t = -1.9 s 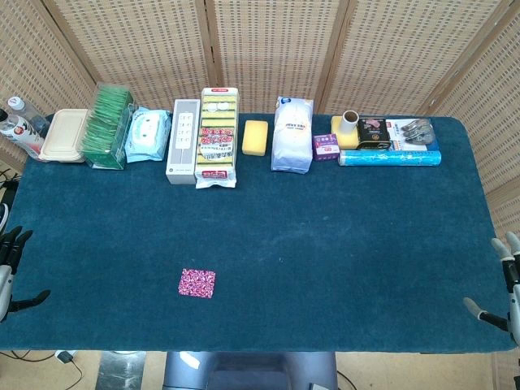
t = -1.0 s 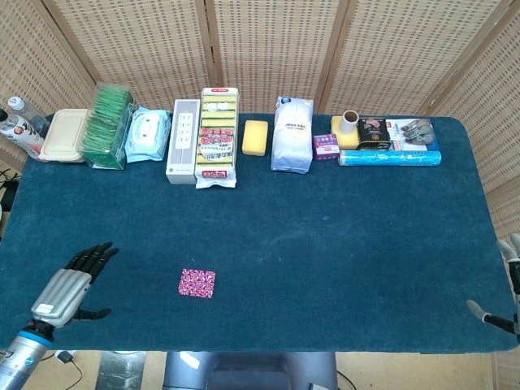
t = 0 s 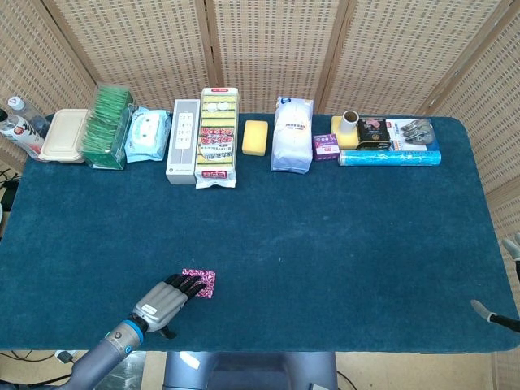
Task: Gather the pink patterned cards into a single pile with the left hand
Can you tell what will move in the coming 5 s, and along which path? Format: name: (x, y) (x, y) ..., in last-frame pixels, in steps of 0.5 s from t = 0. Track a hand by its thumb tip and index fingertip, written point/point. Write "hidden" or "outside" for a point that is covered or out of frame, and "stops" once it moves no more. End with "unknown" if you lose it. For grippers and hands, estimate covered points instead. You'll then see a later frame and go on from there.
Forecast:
pink patterned card: (197, 284) (196, 282) (188, 275) (167, 265) (136, 257) (125, 257) stops
pink patterned card: hidden hidden (196, 283) (196, 283) (196, 283) (196, 283) (196, 283) (196, 282) (193, 274) (187, 262) (186, 261)
left robot hand: (175, 336)/(206, 285) (180, 338)/(212, 288) (174, 333)/(203, 282) (160, 322)/(183, 270) (135, 315)/(152, 262) (135, 321)/(156, 265) (154, 336)/(182, 281) (170, 341)/(202, 290) (173, 328)/(201, 278) (167, 311)/(190, 260) (164, 302)/(186, 249)
right robot hand: (472, 301)/(504, 241) (476, 301)/(509, 240) (478, 301)/(512, 240) (478, 301)/(512, 240) (476, 301)/(509, 241) (475, 302)/(508, 241) (478, 301)/(512, 240) stops

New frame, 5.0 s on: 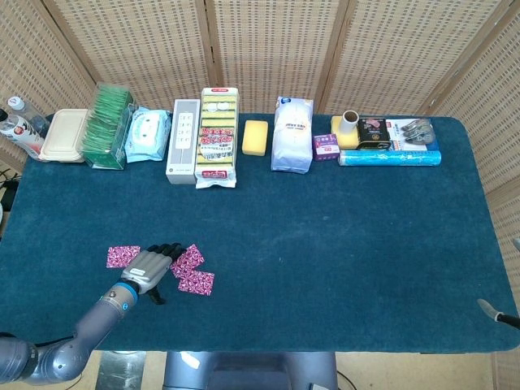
pink patterned card: (186, 261) (186, 261) (186, 254) (178, 242) (173, 238) stops
pink patterned card: (196, 282) (196, 282) (196, 282) (196, 282) (196, 282) (196, 282) (196, 282) (196, 282) (194, 284) (186, 277) (144, 259)
left robot hand: (164, 302)/(186, 249) (171, 320)/(195, 268) (171, 307)/(194, 258) (168, 293)/(187, 242) (170, 289)/(189, 237) (178, 298)/(195, 253) (184, 301)/(198, 260) (193, 300)/(203, 264) (192, 298)/(199, 270) (182, 291)/(190, 262) (141, 275)/(144, 245)

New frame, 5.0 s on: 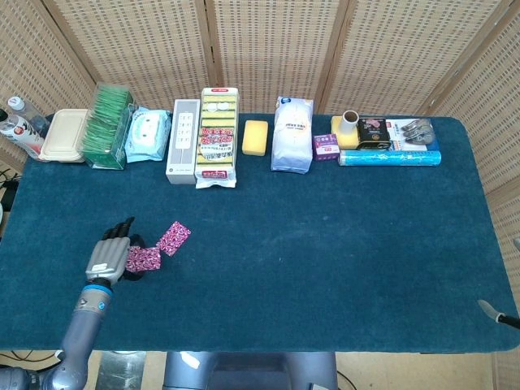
pink patterned card: (144, 259) (119, 259) (124, 258) stops
left robot hand: (141, 275)/(144, 245) (119, 272)/(117, 245) (123, 272)/(126, 245) (124, 271)/(128, 245) (123, 271)/(125, 245) (122, 271)/(126, 240) (121, 271)/(125, 236) (131, 264)/(135, 227) (148, 253)/(158, 213) (160, 254)/(177, 210) (175, 259)/(191, 214)

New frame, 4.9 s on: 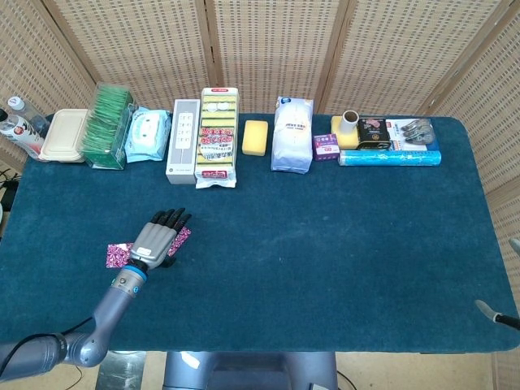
pink patterned card: (173, 238) (173, 238) (173, 238) (173, 237) (172, 237) (172, 237) (172, 237) (172, 237) (173, 239) (171, 239) (159, 244)
left robot hand: (175, 259)/(191, 214) (176, 257)/(192, 213) (170, 256)/(185, 212) (162, 252)/(174, 206) (158, 249)/(165, 204) (162, 256)/(165, 218) (166, 253)/(167, 221) (167, 253)/(168, 221) (167, 253)/(166, 227) (165, 253)/(164, 227) (150, 258)/(154, 232)

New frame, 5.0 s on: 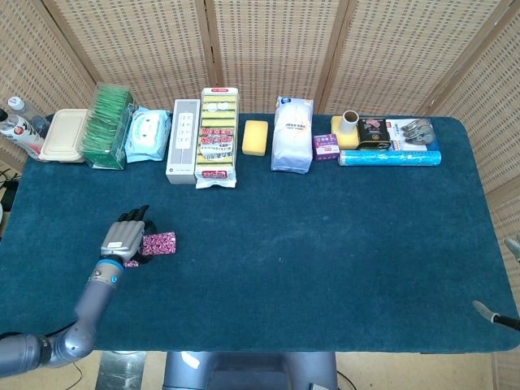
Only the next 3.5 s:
pink patterned card: (159, 244) (139, 250) (122, 254) stops
left robot hand: (150, 258)/(154, 232) (130, 263)/(134, 237) (113, 267)/(117, 241) (114, 266)/(117, 240) (113, 266)/(115, 239) (110, 266)/(114, 236) (105, 266)/(108, 226) (80, 270)/(71, 214)
right robot hand: (474, 302)/(506, 240) (472, 303)/(503, 240) (470, 303)/(500, 241) (470, 303)/(501, 241) (470, 303)/(501, 241) (470, 303)/(501, 241) (470, 303)/(500, 241) (465, 302)/(493, 240)

